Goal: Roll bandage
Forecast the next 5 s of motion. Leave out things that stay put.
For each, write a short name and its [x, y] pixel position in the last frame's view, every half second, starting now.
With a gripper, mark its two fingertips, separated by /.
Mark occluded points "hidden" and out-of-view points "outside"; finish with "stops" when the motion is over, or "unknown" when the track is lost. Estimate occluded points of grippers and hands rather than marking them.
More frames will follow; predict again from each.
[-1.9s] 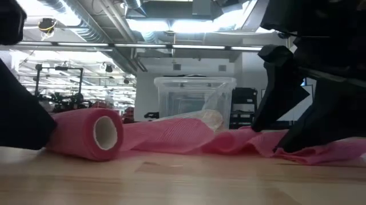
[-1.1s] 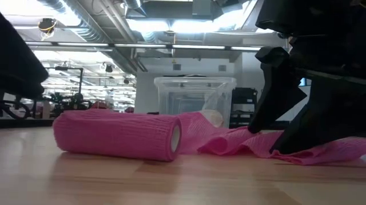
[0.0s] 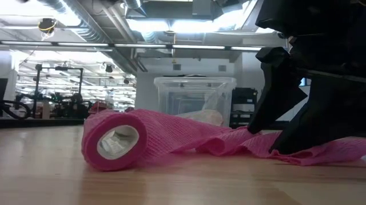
pink bandage roll: [192, 139] [192, 139] [192, 139] [181, 135] [174, 135] [174, 135] [194, 135] [211, 136] [217, 137] [217, 130] [208, 103]
robot's left gripper: [130, 1]/outside [137, 56]/[132, 56] [119, 142]/[114, 150] [26, 160]/[18, 167] [16, 166]/outside [44, 138]/[51, 140] [83, 135]/[97, 136] [90, 116]/[108, 115] [102, 132]/[117, 133] [107, 119]/[108, 119] outside
robot's right gripper: [275, 146]/[254, 125] [278, 149]/[256, 127] [278, 149]/[256, 126] [278, 149]/[256, 126] [279, 149]/[256, 127] [279, 149]/[256, 127] [277, 148]/[255, 126] [274, 146]/[253, 124] [273, 145]/[252, 124] [285, 124]/[260, 108] outside

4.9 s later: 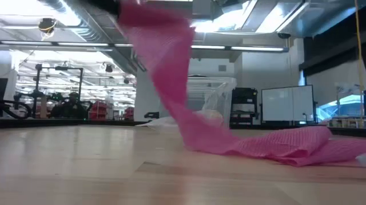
pink bandage roll: [202, 108] [229, 84] [256, 59] [273, 40] [247, 38] [240, 37] [243, 34] [249, 17] [249, 23] [260, 34] [252, 46]
robot's left gripper: [125, 14]/[125, 14] outside outside outside outside outside outside outside outside outside outside
robot's right gripper: outside outside outside [347, 10]/[315, 31] [333, 71]/[311, 84] [278, 81]/[269, 87] [266, 100]/[265, 100] [274, 106]/[274, 106] [281, 118]/[281, 118] [299, 144]/[299, 144] [331, 108]/[308, 112]

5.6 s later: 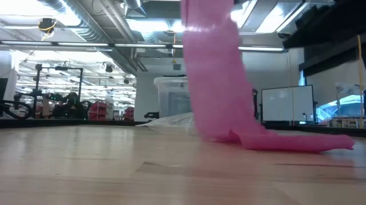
pink bandage roll: [220, 74] [221, 75] [221, 75] [224, 75] [224, 75] [224, 75] [224, 75] [225, 73] [230, 67] [233, 69] [237, 72]
robot's right gripper: [311, 23]/[287, 38] outside outside/[285, 17] outside/[286, 20] [311, 2]/[288, 23] [316, 2]/[290, 23] [316, 2]/[290, 23] [315, 1]/[290, 22] outside outside outside

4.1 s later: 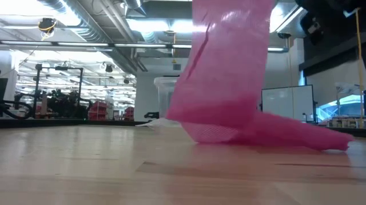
pink bandage roll: [230, 66] [234, 69] [238, 73] [241, 76] [249, 79] [240, 81] [237, 82] stops

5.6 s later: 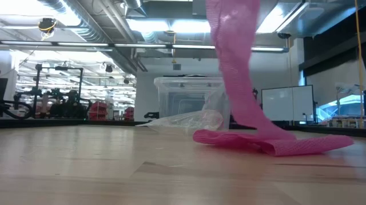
pink bandage roll: [243, 82] [252, 76] [252, 76] [252, 76] [253, 76] [253, 76] [252, 76] [264, 75] [275, 71] [282, 60] [260, 53]
robot's right gripper: outside outside outside outside outside outside outside outside outside outside/[301, 13] [305, 78]/[291, 80]

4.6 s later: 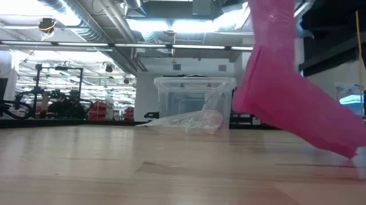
pink bandage roll: [283, 57] [254, 52] [234, 48] [242, 49] [233, 51] [234, 51] [235, 52] [237, 54] [224, 56] [230, 56] [226, 56]
robot's right gripper: outside/[306, 18] [293, 85]/[284, 84] [282, 97]/[274, 88] [283, 102]/[272, 91] [297, 90]/[283, 78] [268, 106]/[258, 93] [264, 105]/[264, 105] [267, 103]/[266, 103] outside outside outside

